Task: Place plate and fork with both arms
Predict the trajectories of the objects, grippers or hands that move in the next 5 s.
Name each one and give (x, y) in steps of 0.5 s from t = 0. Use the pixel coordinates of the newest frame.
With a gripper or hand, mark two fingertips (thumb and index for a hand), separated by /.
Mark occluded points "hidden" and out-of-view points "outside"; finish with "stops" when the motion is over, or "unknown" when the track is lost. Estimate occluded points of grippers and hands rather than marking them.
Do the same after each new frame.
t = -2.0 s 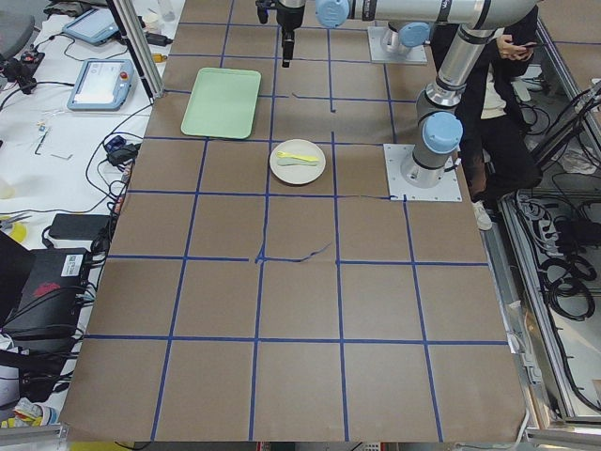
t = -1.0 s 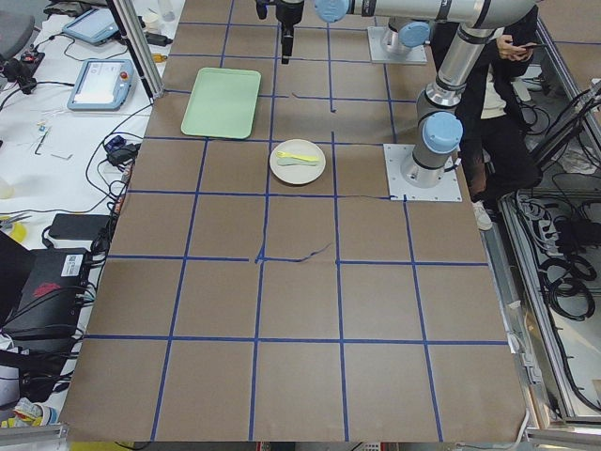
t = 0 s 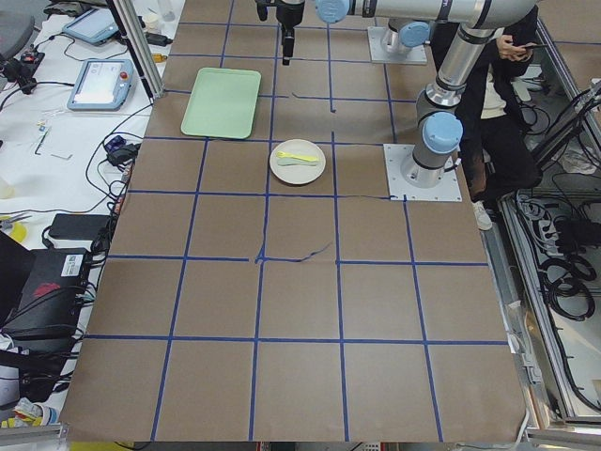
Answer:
round white plate: (298, 162) (298, 162) (298, 162) (298, 162) (298, 162) (298, 161) (293, 155) (270, 128) (243, 107) (223, 100) (223, 103)
yellow plastic fork: (297, 156) (297, 156) (297, 156) (297, 156) (297, 156) (297, 155) (293, 149) (271, 122) (260, 109) hidden hidden
pale green spoon: (297, 163) (297, 163) (297, 163) (297, 163) (297, 163) (297, 162) (293, 156) (270, 129) (259, 116) hidden hidden
robot's left gripper: (286, 66)/(284, 48) (286, 70)/(284, 52) (286, 124)/(285, 104) (299, 174)/(298, 154) (308, 187)/(306, 171) (306, 188)/(304, 178) (301, 181)/(301, 180) (276, 150)/(275, 149) (242, 120)/(242, 119) (227, 118)/(227, 117) (226, 122)/(225, 114)

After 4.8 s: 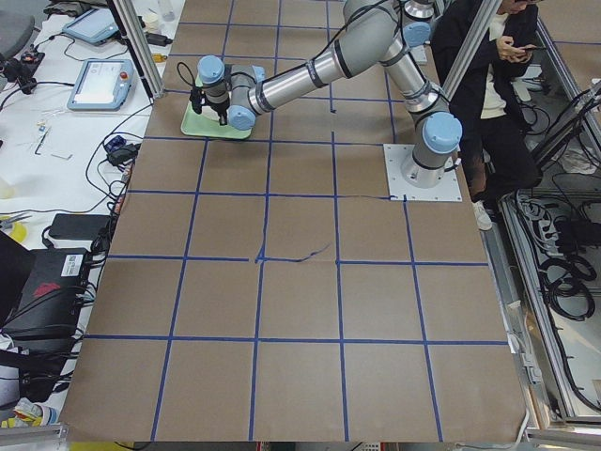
robot's left gripper: (226, 121)/(226, 120) (232, 119)/(231, 104) (264, 88)/(262, 69) (297, 73)/(296, 55) (303, 74)/(302, 56) stops
robot's right gripper: outside outside outside outside (267, 21)/(270, 6) (229, 67)/(236, 52) (229, 94)/(235, 81) (231, 101)/(235, 91) (228, 104)/(232, 97) stops

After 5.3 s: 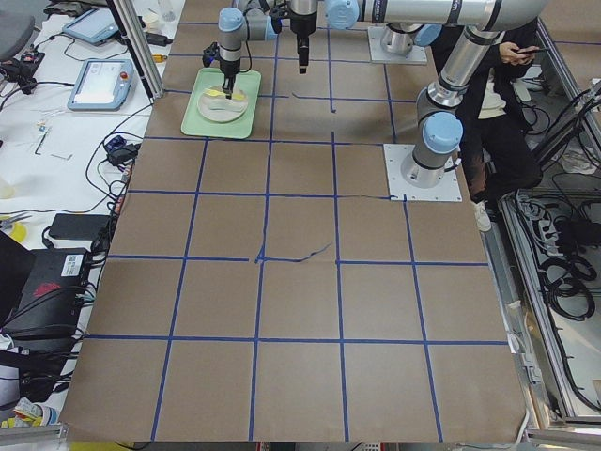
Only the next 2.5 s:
yellow plastic fork: (224, 94) (223, 81) (231, 80) stops
human hand on the left: (517, 46)/(530, 55) (516, 46)/(529, 55) (516, 46)/(529, 55) (520, 55)/(531, 65) (527, 68)/(536, 81) (533, 86)/(540, 99)
human hand on the right: (535, 48)/(536, 54) (534, 48)/(535, 54) (534, 48)/(535, 54) (531, 55)/(537, 60) (530, 66)/(542, 69) (535, 81)/(546, 83)
robot's right gripper: (230, 98)/(231, 96) (230, 79)/(231, 76) (238, 82)/(238, 79) (239, 77)/(239, 68) (256, 27)/(256, 13) outside

